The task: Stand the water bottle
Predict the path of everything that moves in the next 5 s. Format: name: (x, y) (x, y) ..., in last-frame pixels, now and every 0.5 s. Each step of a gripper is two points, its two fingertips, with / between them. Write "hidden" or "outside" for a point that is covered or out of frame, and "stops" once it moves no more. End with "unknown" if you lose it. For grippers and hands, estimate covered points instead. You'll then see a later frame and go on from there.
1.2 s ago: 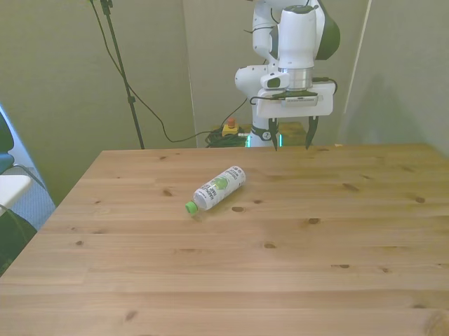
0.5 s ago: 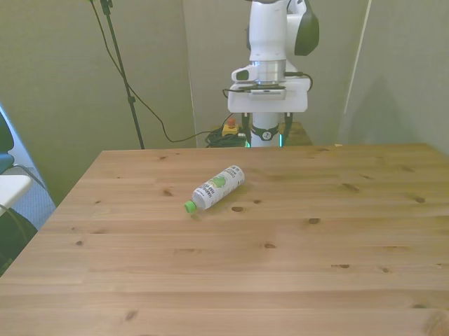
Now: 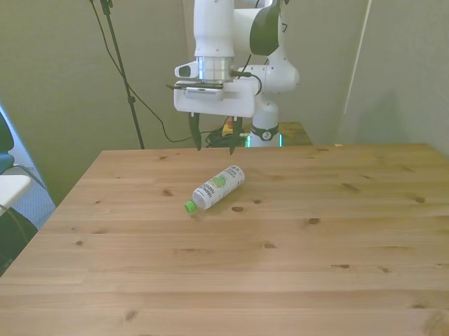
white plastic bottle with green cap: (217, 188) (217, 188) (217, 188) (217, 188) (217, 188) (217, 188) (221, 186) (233, 156) (237, 137) (209, 166) (200, 200)
gripper: (201, 147)/(230, 151) (179, 177)/(206, 186) (176, 193)/(202, 204) (178, 198)/(203, 209) (179, 200)/(204, 211) (183, 202)/(202, 210) (194, 203)/(201, 206) (204, 156)/(212, 158) (210, 126)/(217, 128) (175, 134)/(181, 138) (171, 159)/(175, 166)

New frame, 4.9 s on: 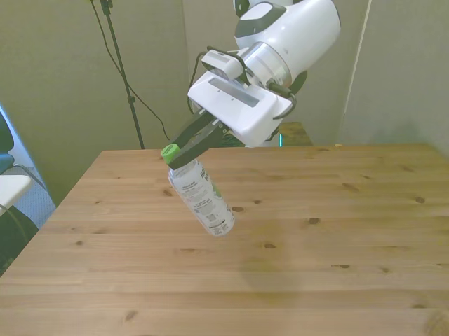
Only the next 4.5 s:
white plastic bottle with green cap: (200, 193) (199, 228) (191, 241) (182, 249) (176, 250) (172, 248) (171, 245) stops
gripper: (170, 153)/(174, 159) (179, 179)/(183, 187) (178, 196)/(182, 205) (173, 207)/(176, 216) (166, 208)/(168, 217) (161, 205)/(164, 216) (155, 195)/(159, 221) (161, 176)/(169, 211) (201, 133)/(226, 160) (219, 111)/(249, 126)

